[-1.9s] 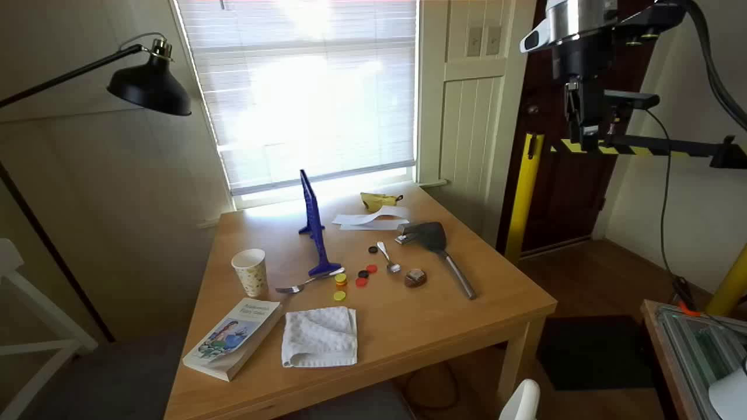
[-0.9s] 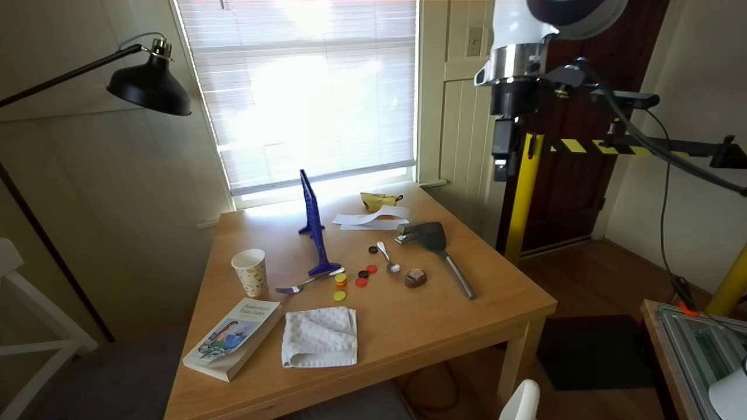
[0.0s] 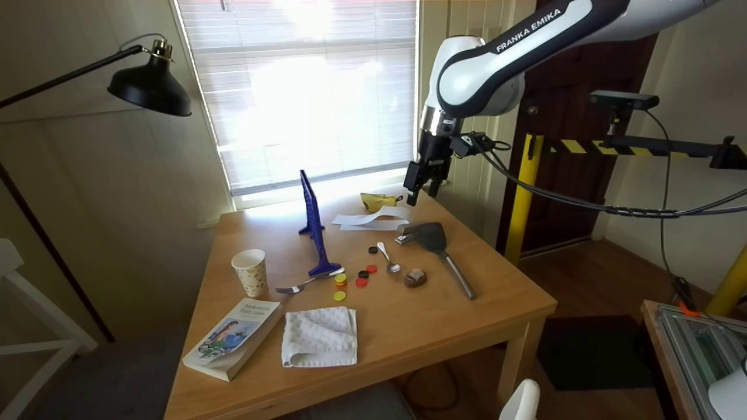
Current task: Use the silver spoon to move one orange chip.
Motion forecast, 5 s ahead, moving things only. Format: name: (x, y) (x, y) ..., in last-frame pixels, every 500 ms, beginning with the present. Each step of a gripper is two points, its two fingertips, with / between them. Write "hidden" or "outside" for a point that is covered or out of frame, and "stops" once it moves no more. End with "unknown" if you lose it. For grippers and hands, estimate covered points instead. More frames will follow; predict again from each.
silver spoon: (389, 258) (389, 258) (389, 258) (389, 258) (389, 258) (389, 258) (389, 258) (388, 257) (382, 249) (372, 240) (362, 231)
gripper: (432, 196)/(412, 204) (428, 196)/(407, 203) (407, 225)/(380, 228) (402, 238)/(375, 237) (401, 242)/(374, 242) (402, 246)/(375, 246) (400, 251)/(379, 251) (392, 256)/(386, 256) (382, 250)/(380, 250) (355, 224)/(353, 224) (361, 227)/(358, 227)

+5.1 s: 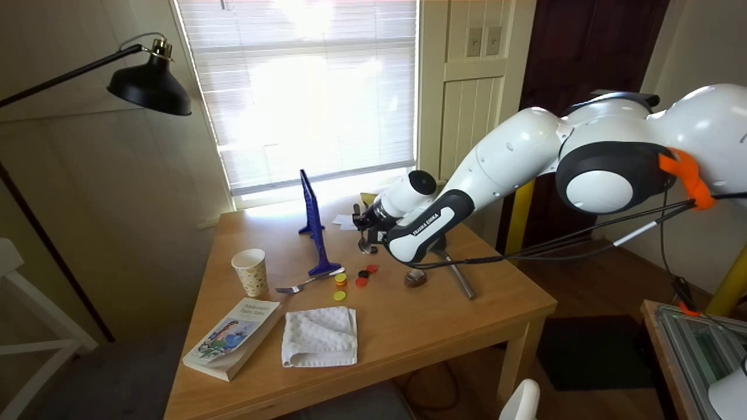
silver spoon: (361, 230) (363, 237) (363, 243) (361, 247) (361, 245) (361, 243) (361, 245) (362, 253) (366, 259) (374, 263) (381, 265)
orange chip: (371, 268) (371, 269) (372, 271) (372, 273) (373, 273) (373, 274) (375, 275) (378, 278) (383, 280) (390, 283) (397, 285)
gripper: (361, 228)/(359, 228) (364, 236)/(361, 236) (362, 243)/(360, 244) (361, 247)/(358, 247) (360, 246)/(358, 246) (359, 239)/(357, 239) (361, 246)/(358, 246) (360, 253)/(358, 253) (364, 259)/(362, 260) (373, 265)/(370, 266) (380, 267)/(378, 268)

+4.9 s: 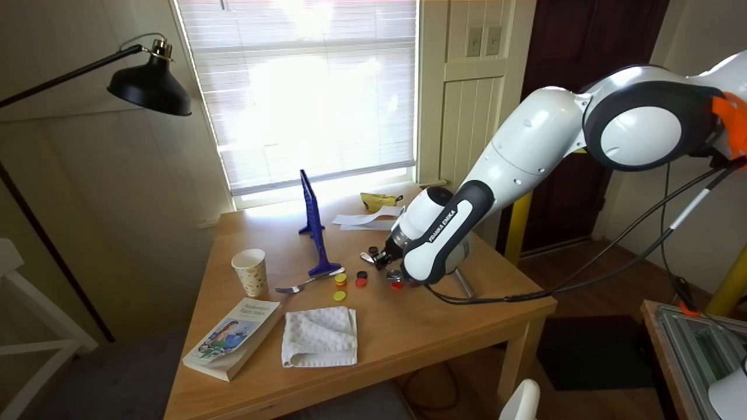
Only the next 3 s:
silver spoon: (381, 267) (381, 249) (387, 250) (395, 254) (402, 257) stops
gripper: (380, 267)/(378, 268) (380, 249)/(377, 250) (396, 249)/(394, 250) (400, 254)/(398, 255) (402, 253)/(396, 256) (409, 228)/(390, 235) (435, 208)/(407, 215)

